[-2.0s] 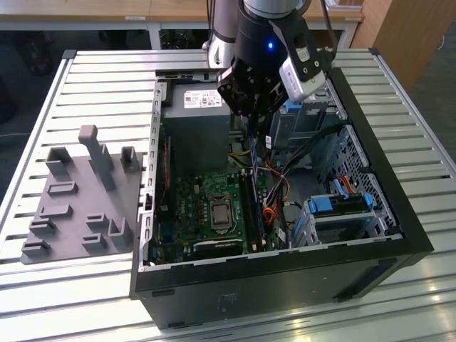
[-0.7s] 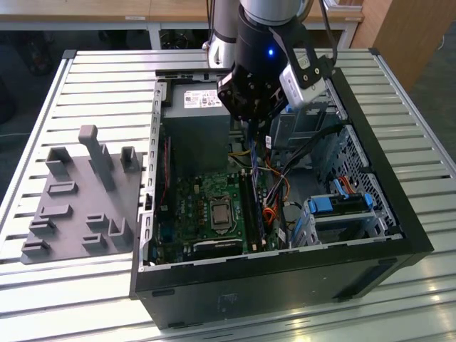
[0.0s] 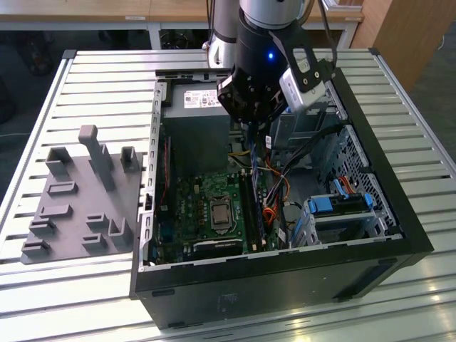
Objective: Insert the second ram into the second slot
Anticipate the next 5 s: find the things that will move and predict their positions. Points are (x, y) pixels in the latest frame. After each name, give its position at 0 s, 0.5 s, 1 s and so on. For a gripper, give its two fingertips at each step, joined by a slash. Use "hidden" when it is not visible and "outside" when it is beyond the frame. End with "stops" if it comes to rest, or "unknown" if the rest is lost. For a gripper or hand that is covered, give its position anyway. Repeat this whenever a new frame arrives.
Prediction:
blue RAM stick: (254, 152) (254, 154) (254, 155) (253, 156) (253, 157) (253, 158) (253, 159) (253, 160) stops
black robot gripper: (253, 144)/(252, 138) (253, 145)/(252, 140) (253, 146)/(252, 141) (253, 148)/(252, 142) (252, 149)/(252, 143) (252, 150)/(252, 144) (252, 151)/(252, 145) (252, 152)/(252, 146) stops

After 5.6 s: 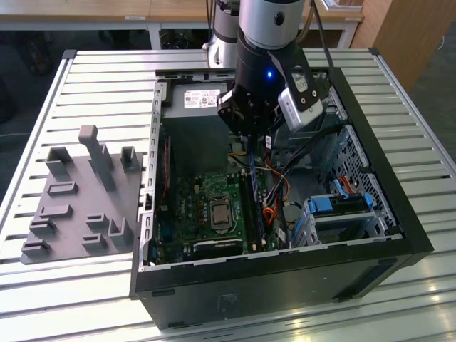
blue RAM stick: (253, 165) (253, 166) (253, 166) (253, 167) (253, 169) (253, 170) (252, 171) (252, 173) stops
black robot gripper: (252, 156)/(252, 150) (252, 157)/(252, 152) (252, 158)/(252, 152) (252, 159)/(252, 153) (252, 160)/(252, 154) (252, 162)/(251, 156) (252, 162)/(251, 157) (252, 164)/(251, 158) stops

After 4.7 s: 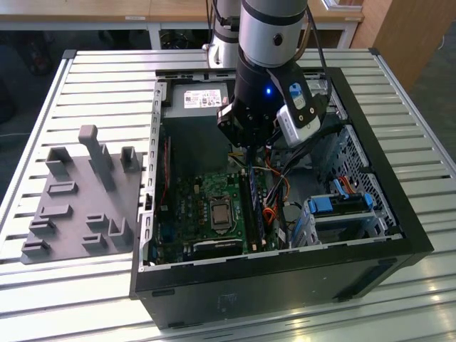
blue RAM stick: (252, 175) (252, 176) (252, 177) (252, 177) (252, 179) (251, 181) (251, 183) stops
black robot gripper: (251, 166)/(250, 160) (251, 167)/(250, 161) (251, 168)/(250, 162) (251, 169)/(250, 163) (251, 171)/(250, 165) (250, 173)/(249, 167) (250, 175)/(249, 169) stops

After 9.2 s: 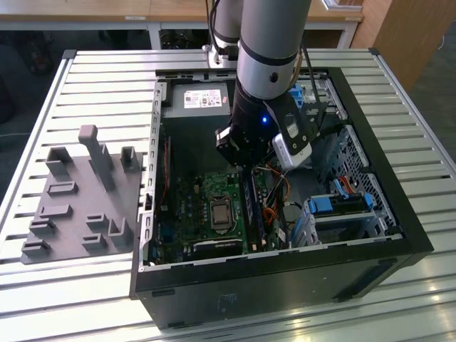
blue RAM stick: (249, 191) (249, 192) (249, 193) (249, 194) (249, 195) (249, 197) (250, 198) (251, 200) (251, 201) stops
black robot gripper: (248, 184)/(247, 178) (248, 185)/(247, 179) (248, 186)/(247, 180) (247, 187)/(247, 182) (247, 189)/(247, 183) (248, 190)/(247, 185) (249, 192)/(248, 187) (250, 194)/(249, 189) (250, 196)/(249, 190) stops

